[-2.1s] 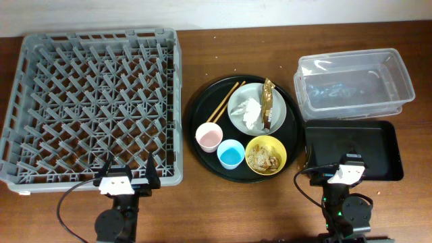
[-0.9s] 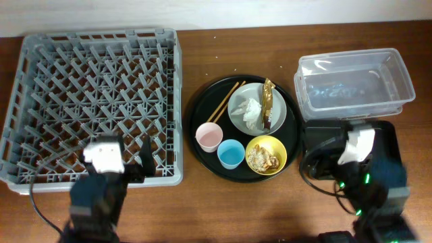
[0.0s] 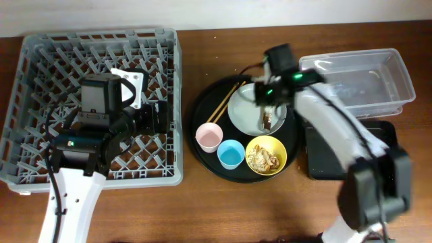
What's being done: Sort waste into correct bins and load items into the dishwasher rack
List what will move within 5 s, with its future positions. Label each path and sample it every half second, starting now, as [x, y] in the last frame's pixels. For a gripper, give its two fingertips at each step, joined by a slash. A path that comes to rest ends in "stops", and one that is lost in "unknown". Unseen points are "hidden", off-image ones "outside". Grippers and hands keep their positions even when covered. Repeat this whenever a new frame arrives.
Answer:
gold and brown wrapper: [267, 105] [267, 105] [304, 97] [342, 90] [341, 89] [341, 88] hidden hidden hidden hidden [341, 88]
blue cup: [231, 154] [231, 154] [231, 154] [231, 154] [234, 158] [236, 162] [213, 112] [195, 107] [193, 107] hidden hidden
robot's left gripper: [134, 105]/[171, 108] [134, 106]/[171, 108] [134, 106]/[171, 108] [134, 106]/[171, 108] [134, 106]/[171, 108] [138, 111]/[174, 112] [170, 98]/[178, 103] [191, 112]/[189, 120] [191, 108]/[191, 118] [148, 122]/[167, 116] [60, 176]/[78, 153]
robot's right gripper: [263, 96]/[263, 96] [298, 80]/[316, 83] [268, 113]/[268, 113] [331, 79]/[345, 90] [231, 147]/[247, 144] [243, 156]/[244, 156] [224, 102]/[225, 102] [206, 95]/[206, 95] [202, 101]/[202, 100] [239, 96]/[255, 95] [237, 114]/[262, 110]

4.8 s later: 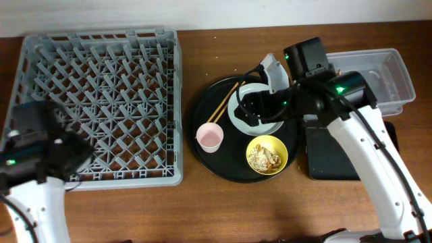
pink cup: [210, 137] [210, 137] [209, 138] [208, 126] [207, 115] [193, 113] [113, 133] [112, 163] [125, 170] [121, 169] [120, 163]
robot's left gripper: [66, 171]/[86, 150] [66, 174]/[89, 147] [65, 144]/[94, 118] [118, 109]/[143, 100] [199, 104]/[200, 112] [208, 109]/[211, 116] [105, 144]/[127, 132] [103, 169]/[123, 157] [108, 176]/[137, 156] [109, 167]/[137, 148] [122, 182]/[122, 182]
robot's right gripper: [236, 114]/[260, 110] [238, 116]/[263, 113] [207, 133]/[224, 128] [223, 115]/[223, 115] [213, 104]/[213, 104] [211, 103]/[216, 85] [245, 106]/[265, 104] [250, 112]/[272, 111] [250, 114]/[273, 113] [251, 115]/[275, 114] [252, 116]/[276, 115]

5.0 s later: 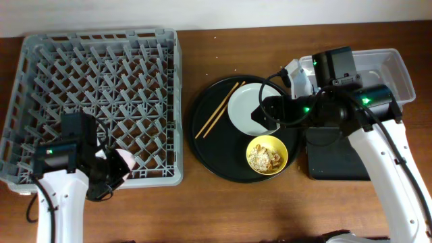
yellow bowl: [267, 155] [267, 155] [267, 155] [267, 155] [267, 155] [295, 148] [322, 131] [327, 126] [327, 130] [313, 136] [257, 151]
food scraps: [265, 159] [265, 159] [265, 159] [265, 159] [266, 159] [296, 153] [326, 152] [330, 153] [329, 154] [329, 155] [330, 146]
robot's left gripper: [122, 182]/[122, 182] [115, 186]/[115, 186] [117, 179]/[117, 179] [111, 146]/[125, 137] [95, 128]/[132, 117] stops
robot's right gripper: [252, 116]/[276, 115] [252, 117]/[276, 116] [252, 117]/[276, 116] [245, 119]/[270, 116] [242, 155]/[253, 155] [264, 146]/[264, 146] [319, 122]/[319, 122] [324, 122]/[324, 122] [321, 128]/[321, 128] [306, 131]/[306, 132] [227, 172]/[241, 162]

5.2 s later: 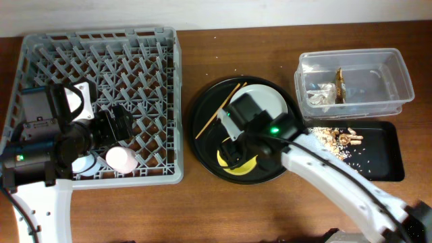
yellow bowl: [238, 156] [240, 157] [240, 157] [240, 157] [240, 157] [239, 157] [242, 157] [248, 157] stops
wooden chopstick: [217, 111] [217, 111] [217, 111] [217, 111] [217, 111] [217, 110] [208, 105] [184, 94] [169, 93] stops
wooden chopstick: [225, 111] [225, 111] [225, 111] [225, 111] [225, 111] [225, 111] [225, 112] [223, 115] [223, 115] [208, 113] [174, 110]
robot's left gripper: [95, 128]/[132, 117] [95, 128]/[132, 117] [95, 128]/[132, 117] [100, 127]/[135, 116] [198, 93]/[215, 96] [209, 108]/[218, 112] [211, 113]/[211, 113] [166, 93]/[166, 93] [187, 99]/[196, 99] [215, 127]/[215, 127] [162, 108]/[169, 107]
robot's right gripper: [221, 157]/[239, 146] [325, 128]/[378, 119] [325, 147]/[362, 154] [324, 142]/[361, 150] stops

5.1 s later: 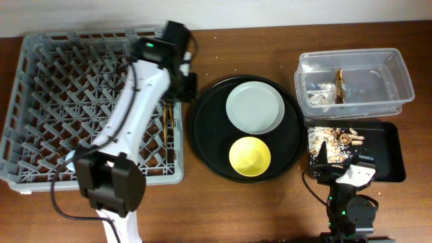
yellow bowl: [250, 157] [234, 114] [106, 90] [79, 90] [82, 96] hidden [108, 111] stops
grey plate: [255, 108] [255, 108] [255, 108] [255, 108] [255, 108] [255, 108] [255, 108] [238, 110] [173, 104] [97, 96] [47, 104]
robot's left gripper: [177, 98]/[186, 98] [228, 151]/[228, 151] [75, 94]/[75, 94] [68, 104]/[68, 104] [75, 107]/[75, 107] [78, 124]/[86, 123] [207, 102]/[227, 103] [221, 116]/[221, 116] [110, 72]/[110, 72] [22, 93]/[22, 93] [33, 90]/[47, 91]

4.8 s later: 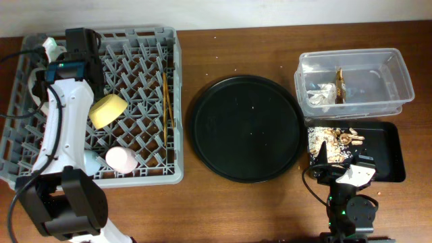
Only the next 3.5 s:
grey plate: [51, 91] [41, 122] [42, 119] [54, 84] [69, 96] [88, 97] stops
robot's left gripper: [35, 93]/[36, 93] [7, 145]/[23, 129] [21, 153]/[24, 148] [7, 86]/[7, 86] [40, 82]/[66, 81] [165, 96]/[205, 115] [114, 147]/[154, 151] [108, 154]/[147, 154]

